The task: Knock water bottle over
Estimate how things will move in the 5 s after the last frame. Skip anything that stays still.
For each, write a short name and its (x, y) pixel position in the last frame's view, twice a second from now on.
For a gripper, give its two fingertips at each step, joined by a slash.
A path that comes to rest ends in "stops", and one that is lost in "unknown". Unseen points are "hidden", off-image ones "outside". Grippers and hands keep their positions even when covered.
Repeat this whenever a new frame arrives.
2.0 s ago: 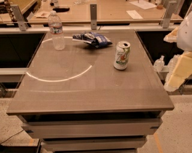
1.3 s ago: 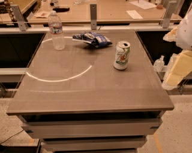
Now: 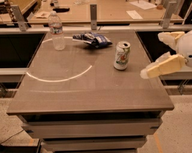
robot gripper with yellow fingers: (142, 74)/(160, 36) (132, 60)/(160, 24) (119, 58)/(151, 24) (105, 62)/(139, 29) (91, 66)/(126, 35) (64, 74)/(100, 46) (49, 77)/(84, 48) (45, 77)/(78, 47) (46, 79)/(76, 48) (47, 77)/(78, 47) (52, 73)/(83, 48)

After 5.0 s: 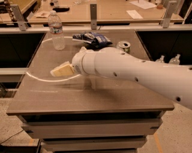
clear plastic water bottle: (57, 31) (57, 31) (57, 31) (57, 31) (57, 31) (57, 31) (57, 31) (53, 32) (46, 33) (47, 34) (48, 34)
blue chip bag: (93, 40) (93, 39) (95, 35) (96, 35) (97, 36) (97, 36) (97, 36) hidden hidden hidden hidden
robot gripper with yellow fingers: (52, 73)/(83, 48) (58, 64)/(88, 42) (62, 53)/(88, 34) (57, 45)/(82, 27) (51, 36)/(75, 20) (44, 34)/(68, 20) (37, 32)/(61, 19) (34, 35)/(58, 23) (36, 35)/(50, 27) (39, 35)/(50, 29) (41, 35)/(51, 29)

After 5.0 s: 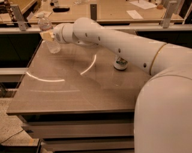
clear plastic water bottle: (48, 34) (58, 29) (64, 26) (68, 24) (72, 22) (65, 20) (62, 23) (59, 29) (58, 31) (58, 34) (61, 43)
7up soda can: (122, 56) (122, 56) (123, 55) (125, 55) (127, 55) stops
robot gripper with yellow fingers: (41, 35)/(51, 29) (51, 31)/(61, 25) (57, 30)/(66, 21) (60, 29)/(69, 18) (64, 29)/(72, 15) (59, 29)/(63, 12) (57, 32)/(59, 14) (56, 38)/(54, 20) (56, 39)/(51, 22) (58, 44)/(50, 27) (61, 53)/(52, 37)

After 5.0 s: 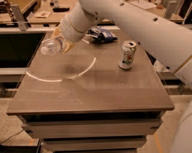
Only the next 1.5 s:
clear plastic water bottle: (61, 43) (63, 53) (63, 60) (62, 64)
robot gripper with yellow fingers: (61, 53)/(52, 37) (65, 62)/(55, 48) (66, 68)/(56, 54) (65, 72)/(56, 58)

